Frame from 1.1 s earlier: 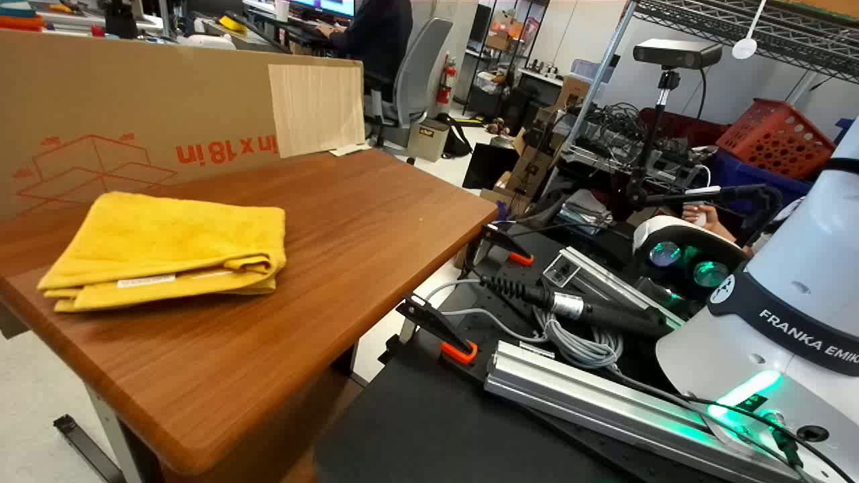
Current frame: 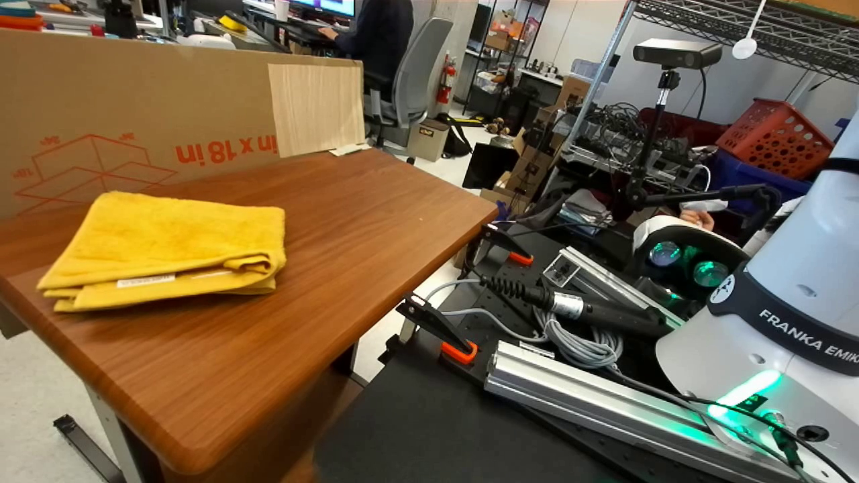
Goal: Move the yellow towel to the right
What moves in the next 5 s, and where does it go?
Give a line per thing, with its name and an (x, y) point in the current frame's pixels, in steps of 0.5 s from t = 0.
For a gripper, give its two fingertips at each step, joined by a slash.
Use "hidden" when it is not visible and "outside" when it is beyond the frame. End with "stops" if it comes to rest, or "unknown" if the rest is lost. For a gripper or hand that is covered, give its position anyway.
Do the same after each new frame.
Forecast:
yellow folded towel: (169, 250) (169, 250) (169, 250) (169, 250) (169, 250) (169, 250) (169, 250) (182, 238) (288, 228) (377, 229) (413, 216)
gripper: outside outside (290, 32)/(219, 51) (290, 47)/(217, 64) (287, 144)/(210, 165) (262, 193)/(180, 215) (250, 215)/(168, 241) (253, 214)/(172, 232) (340, 206)/(275, 218) (428, 212)/(375, 222) (460, 203)/(412, 205)

